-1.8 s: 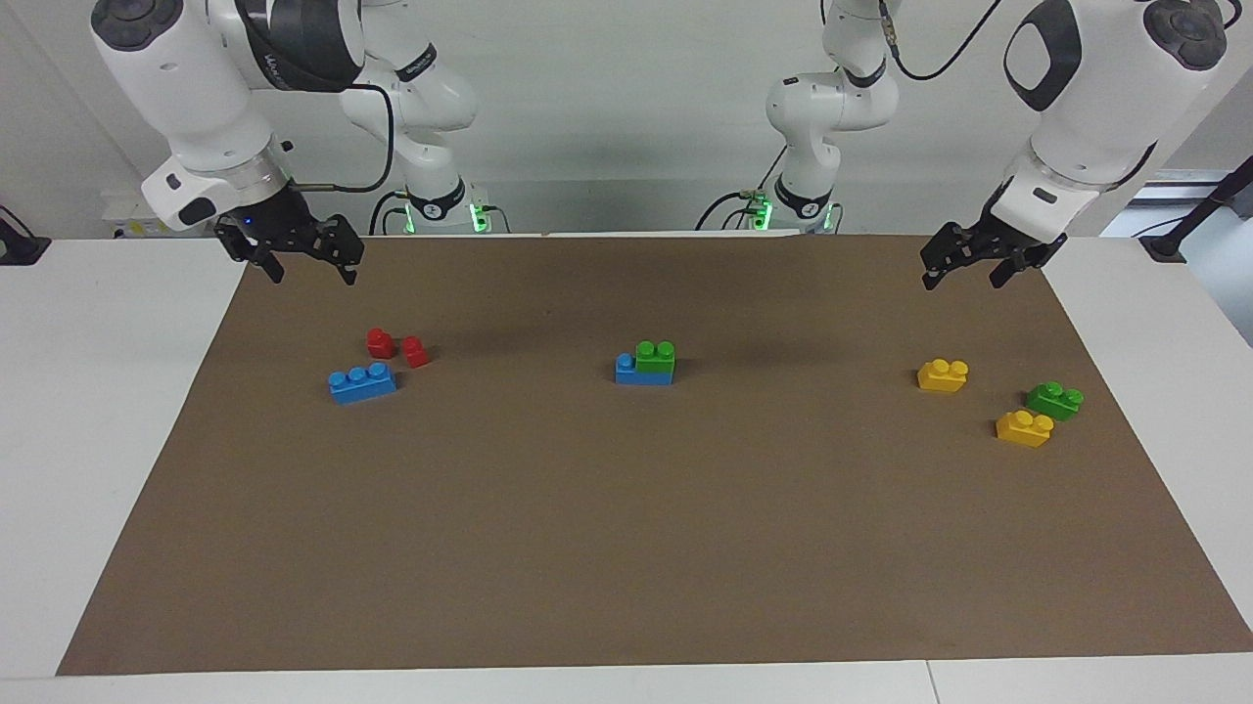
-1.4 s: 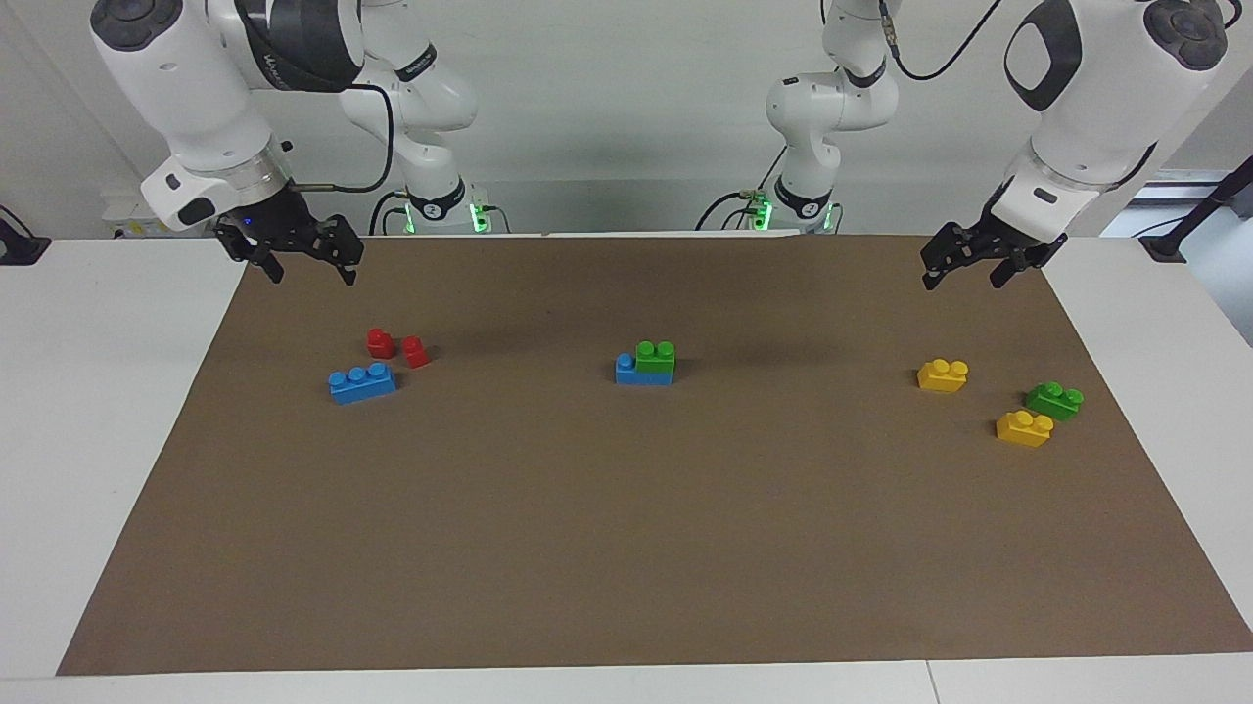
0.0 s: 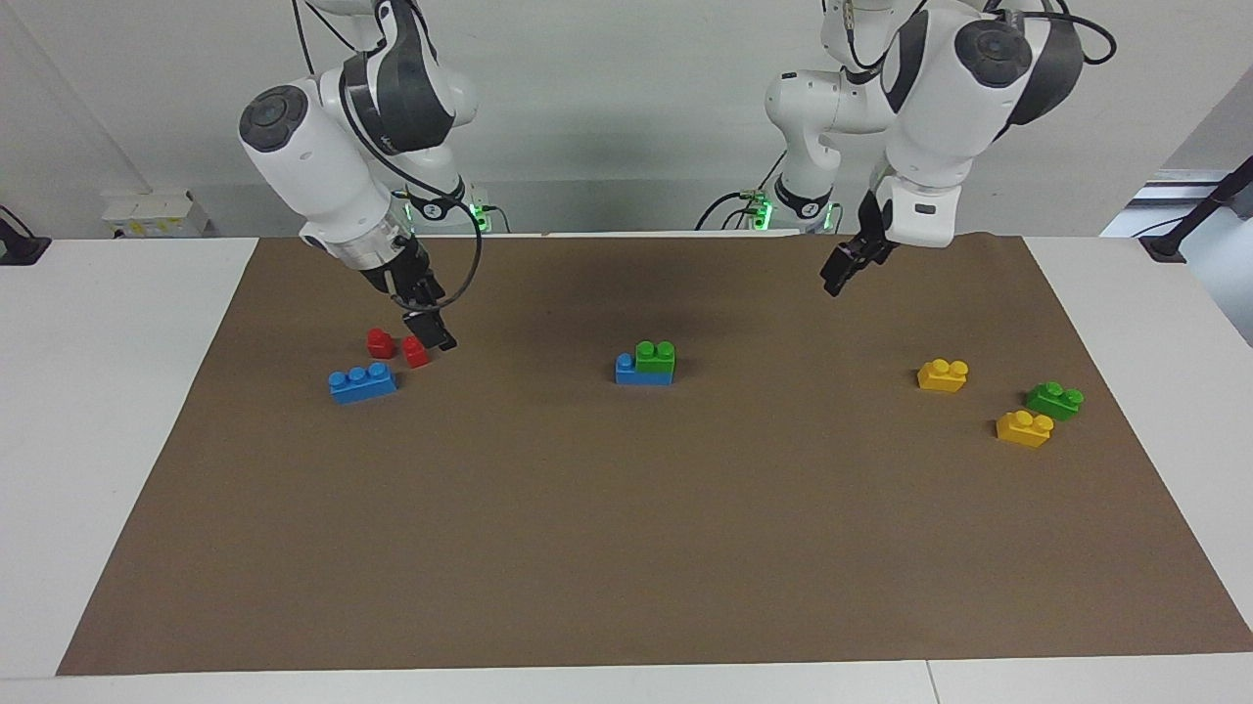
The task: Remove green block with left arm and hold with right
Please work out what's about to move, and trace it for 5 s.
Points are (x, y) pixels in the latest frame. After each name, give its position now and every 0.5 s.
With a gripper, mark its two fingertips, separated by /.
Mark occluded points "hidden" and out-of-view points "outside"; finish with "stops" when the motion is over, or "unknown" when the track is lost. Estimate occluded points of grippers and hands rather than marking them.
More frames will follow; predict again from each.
robot's left gripper: (835, 291)/(877, 262) (784, 306)/(797, 266) (748, 309)/(747, 266) (711, 333)/(704, 291) (689, 361)/(682, 319) (680, 366)/(671, 325) (674, 378)/(665, 337) (671, 381)/(663, 340) (669, 380)/(662, 342) (669, 380)/(662, 343) (662, 367)/(660, 353)
robot's right gripper: (440, 299)/(450, 345) (498, 314)/(497, 362) (534, 325)/(534, 371) (574, 325)/(575, 368) (587, 334)/(588, 376) (603, 341)/(605, 381) (615, 346)/(618, 385) (619, 347)/(622, 387) (623, 359)/(625, 383) stops

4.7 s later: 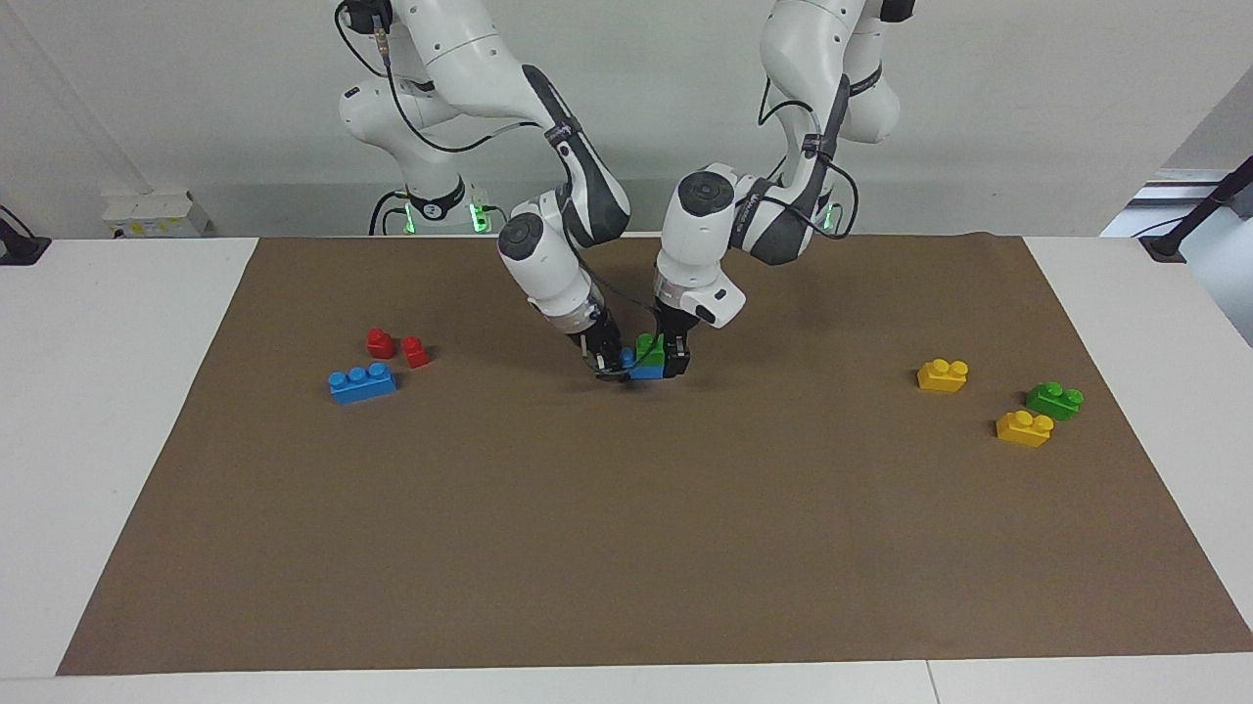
green block: (654, 350) (653, 352) (666, 346) (727, 353) (809, 364) (879, 369) (920, 381) (933, 404) (930, 427) stops
long blue block: (644, 366) (644, 368) (644, 368) (604, 374) (518, 387) (442, 401) (413, 411) (412, 421) stops
robot's left gripper: (669, 379)/(663, 346) (662, 367)/(660, 353) (673, 360)/(670, 345) (739, 363)/(736, 347) (828, 383)/(826, 366) (901, 387)/(902, 371) (937, 402)/(940, 387) (949, 427)/(952, 413) (947, 449)/(950, 435) (944, 452)/(949, 437) (943, 460)/(960, 423)
robot's right gripper: (626, 365)/(627, 380) (624, 367)/(625, 382) (624, 368)/(624, 383) (602, 372)/(604, 388) (497, 391)/(500, 409) (404, 411)/(406, 428) (397, 414)/(397, 431) (396, 425)/(397, 442) (398, 429)/(399, 446) (399, 429)/(399, 448) (393, 421)/(393, 455)

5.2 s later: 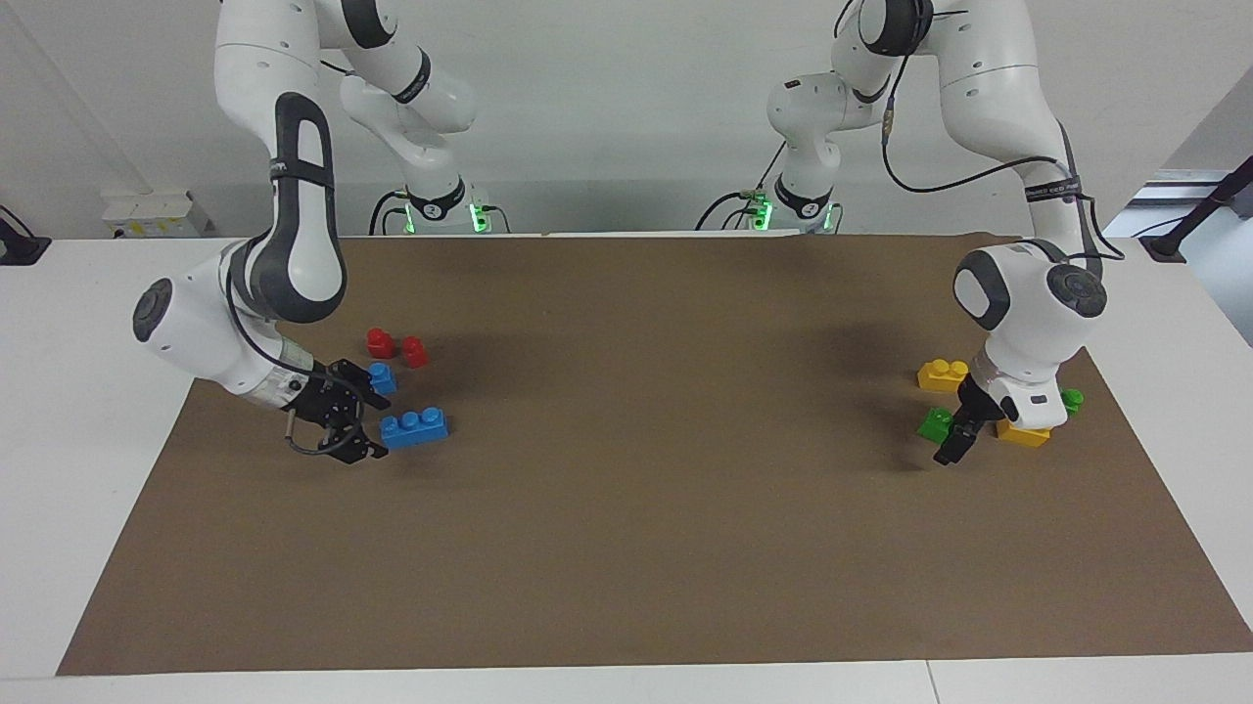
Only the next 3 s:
robot's left gripper: (945, 460)/(961, 424) (959, 456)/(977, 418) (970, 434)/(1000, 401) (968, 387)/(1014, 366) (965, 329)/(1020, 316) (949, 277)/(1009, 269) (952, 266)/(1015, 265)
robot's right gripper: (388, 410)/(386, 453) (357, 370)/(360, 417) (318, 327)/(350, 359) (293, 272)/(356, 283) (277, 275)/(347, 275) stops

